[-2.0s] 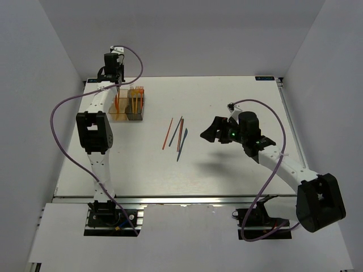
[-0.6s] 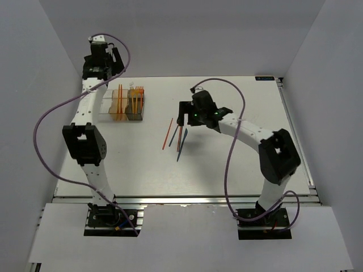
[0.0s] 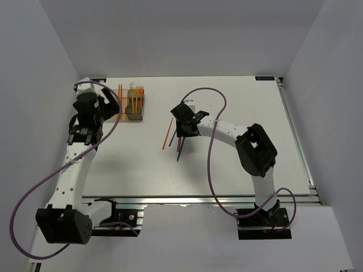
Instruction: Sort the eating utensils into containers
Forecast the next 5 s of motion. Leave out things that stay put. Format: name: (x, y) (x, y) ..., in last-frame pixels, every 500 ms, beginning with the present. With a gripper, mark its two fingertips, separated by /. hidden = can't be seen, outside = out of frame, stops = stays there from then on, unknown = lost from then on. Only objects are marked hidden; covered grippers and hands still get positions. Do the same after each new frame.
blue plastic knife: (182, 144) (182, 144) (182, 144) (185, 144) (194, 147) (166, 146) hidden (120, 133) stops
robot's left gripper: (97, 110)/(116, 102) (108, 111)/(127, 105) (108, 111)/(127, 106) (109, 112)/(128, 106) (136, 116)/(150, 112) (171, 116)/(179, 115) (162, 116)/(175, 113) (101, 114)/(116, 101) (107, 128)/(114, 114) (102, 140)/(106, 128) (104, 139)/(107, 130)
robot's right gripper: (181, 135)/(190, 134) (180, 145)/(185, 144) (181, 146)/(185, 146) (185, 145)/(185, 145) (197, 144)/(197, 144) (188, 133)/(188, 133) (184, 134)/(185, 134) (189, 130)/(203, 129) (200, 136)/(214, 136) (199, 138)/(211, 137) (198, 137)/(211, 136)

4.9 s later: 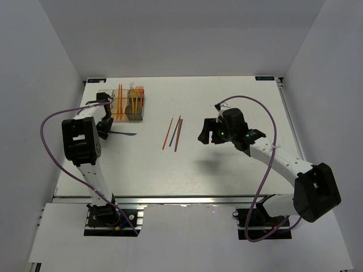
blue plastic knife: (120, 133) (120, 133) (120, 136) (124, 132) (138, 140) (142, 143) (142, 143) (142, 143) (142, 145) (136, 135) (126, 107)
robot's left gripper: (103, 139)/(107, 130) (105, 138)/(108, 130) (109, 135)/(109, 135) (111, 138)/(111, 138) (101, 112)/(103, 111) (133, 107)/(148, 103) (135, 123)/(150, 122) (136, 132)/(147, 131) (142, 134)/(144, 134) (141, 136)/(141, 136) (130, 102)/(130, 102)

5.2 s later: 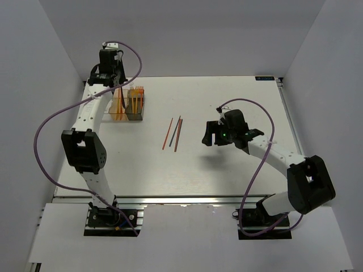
blue plastic knife: (122, 95) (117, 93) (123, 102) stops
dark grey chopstick: (179, 135) (179, 135) (179, 135) (179, 135) (179, 135) (179, 135) (179, 135) (179, 135) (184, 137) (191, 140) (188, 134)
robot's left gripper: (120, 77)/(120, 77) (116, 75)/(116, 75) (123, 91)/(123, 91) (120, 93)/(125, 93) (107, 76)/(124, 71) (104, 129)/(121, 121) (108, 123)/(127, 117) (110, 123)/(129, 118) (111, 123)/(130, 118) (132, 125)/(147, 119) (166, 126)/(173, 124)
robot's right gripper: (203, 141)/(215, 139) (202, 144)/(215, 143) (203, 144)/(215, 143) (203, 144)/(216, 142) (192, 132)/(208, 131) (179, 127)/(188, 126) (180, 126)/(186, 125) (181, 126)/(186, 125) (185, 124)/(185, 124) (194, 138)/(194, 138) (185, 125)/(185, 125)

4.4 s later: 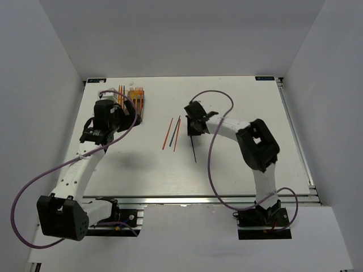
dark grey chopstick: (192, 141) (188, 135) (185, 129) (182, 129) (157, 112) (113, 94) (105, 93) (104, 99) (103, 104) stops
robot's left gripper: (123, 123)/(140, 117) (161, 128)/(170, 124) (179, 132)/(186, 134) (185, 128)/(189, 128) (176, 109)/(176, 109) (110, 81)/(110, 81) (99, 80)/(99, 80) (98, 92)/(106, 93) (84, 78)/(101, 74) (84, 109)/(101, 98) (93, 111)/(111, 103)
robot's right gripper: (191, 133)/(191, 133) (186, 125)/(186, 125) (183, 113)/(183, 113) (179, 113)/(179, 113) (194, 106)/(203, 108) (218, 117)/(230, 120) (210, 128)/(222, 130) (208, 129)/(220, 129) (188, 123)/(203, 124) (177, 126)/(183, 126) (178, 126)/(182, 126)

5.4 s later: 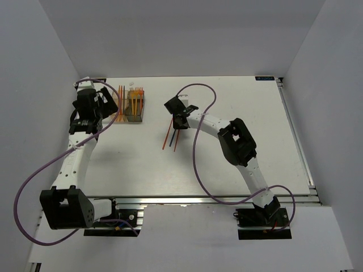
red-orange chopstick: (177, 135) (192, 139) (196, 140) (189, 139) (182, 143) (159, 163) (146, 179) (141, 186) (141, 186) (147, 183) (139, 154)
robot's left gripper: (94, 112)/(112, 104) (114, 112)/(130, 106) (149, 129)/(158, 123) (167, 125)/(172, 125) (170, 121)/(174, 121) (176, 120)/(176, 120) (166, 120)/(166, 120) (133, 145)/(150, 139) (134, 172)/(151, 168) (147, 170)/(147, 170) (145, 148)/(145, 148)
robot's right gripper: (180, 127)/(182, 127) (191, 130)/(191, 130) (195, 133)/(195, 133) (182, 124)/(182, 124) (176, 129)/(176, 129) (172, 129)/(172, 129) (179, 129)/(179, 129) (189, 135)/(205, 135) (199, 137)/(215, 137) (209, 135)/(225, 135) (212, 133)/(227, 133)

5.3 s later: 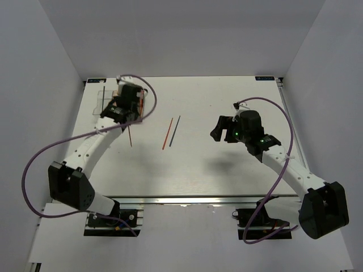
red-orange chopstick: (129, 128) (112, 100) (109, 97) (107, 104) stops
dark blue chopstick: (175, 131) (175, 131) (175, 131) (175, 131) (175, 131) (175, 131) (180, 133) (187, 136) (182, 137) (172, 137) (157, 115)
robot's left gripper: (125, 110)/(125, 110) (100, 65)/(100, 65) (103, 79)/(103, 79) (92, 84)/(109, 84) (86, 109)/(104, 99) (96, 124)/(112, 115) (99, 123)/(116, 114) (137, 133)/(149, 127) (167, 129)/(172, 125) (176, 127)/(176, 127) (131, 89)/(131, 89)
robot's right gripper: (211, 133)/(226, 133) (210, 135)/(224, 135) (210, 135)/(225, 134) (205, 135)/(220, 135) (178, 120)/(186, 120) (171, 130)/(178, 130) (179, 135)/(179, 135) (193, 146)/(193, 146) (182, 141)/(182, 141) (173, 142)/(173, 142) (191, 131)/(206, 130)

